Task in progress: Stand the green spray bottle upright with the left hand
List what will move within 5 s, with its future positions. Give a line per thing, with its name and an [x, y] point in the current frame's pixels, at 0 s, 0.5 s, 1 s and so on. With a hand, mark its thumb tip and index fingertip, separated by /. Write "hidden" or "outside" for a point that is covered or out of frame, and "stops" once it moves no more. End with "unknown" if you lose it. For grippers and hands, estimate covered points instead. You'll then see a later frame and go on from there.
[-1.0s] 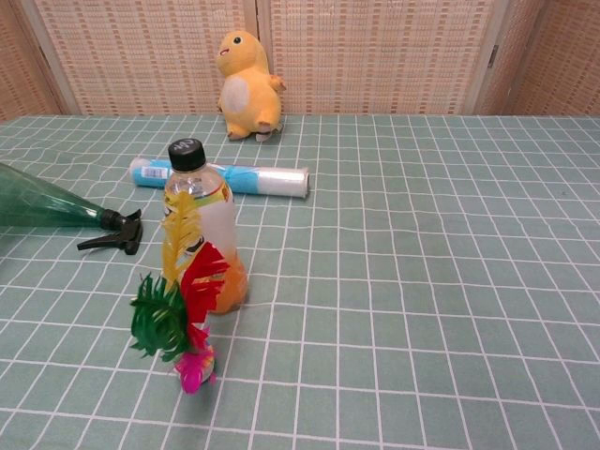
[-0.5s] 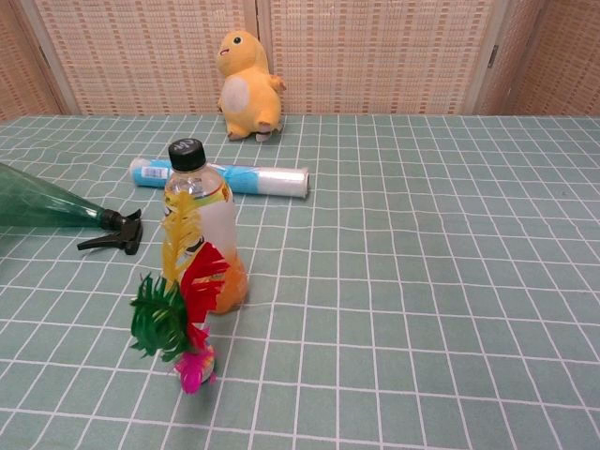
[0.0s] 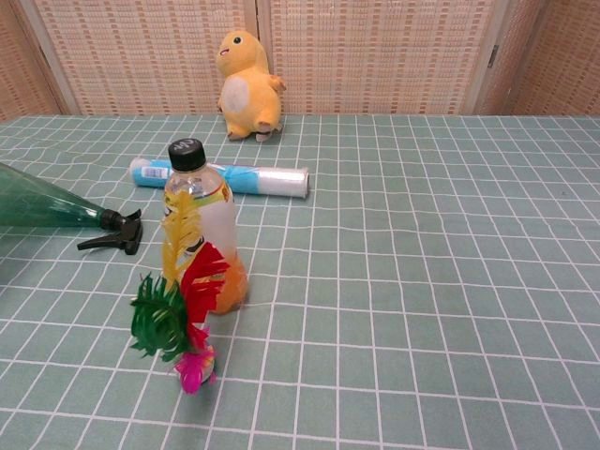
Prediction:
green spray bottle: [33, 202] [33, 202] [33, 202] [33, 202] [33, 202] [33, 202] [33, 202] [33, 202] [34, 202] [39, 191] [49, 151]
left robot hand: outside [65, 186]/[115, 108] [90, 195]/[132, 132] [85, 209]/[125, 150] [70, 212]/[118, 155] [66, 209]/[111, 155] [63, 212]/[106, 157] [58, 221]/[96, 169] [59, 223]/[97, 172] [69, 207]/[101, 158] [71, 153]/[85, 103]

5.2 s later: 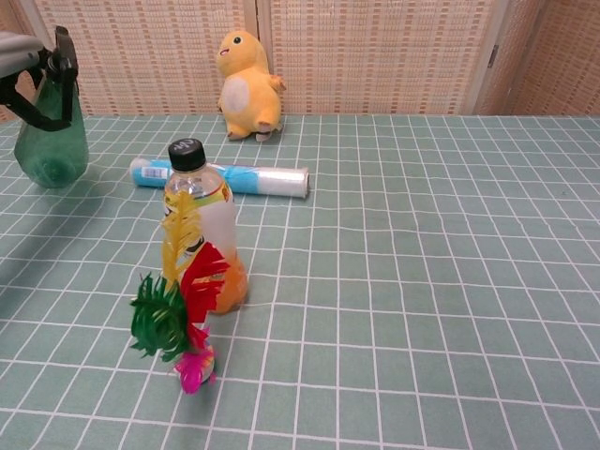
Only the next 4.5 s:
green spray bottle: [53, 128] [45, 127] [59, 123] [64, 118] [65, 125] [64, 128] [60, 129] stops
left robot hand: [69, 124]/[73, 72] [56, 106]/[41, 52] [66, 95]/[49, 43] [64, 83]/[48, 37] [65, 90]/[50, 44] [62, 94]/[48, 47] [50, 109]/[22, 62] outside outside outside

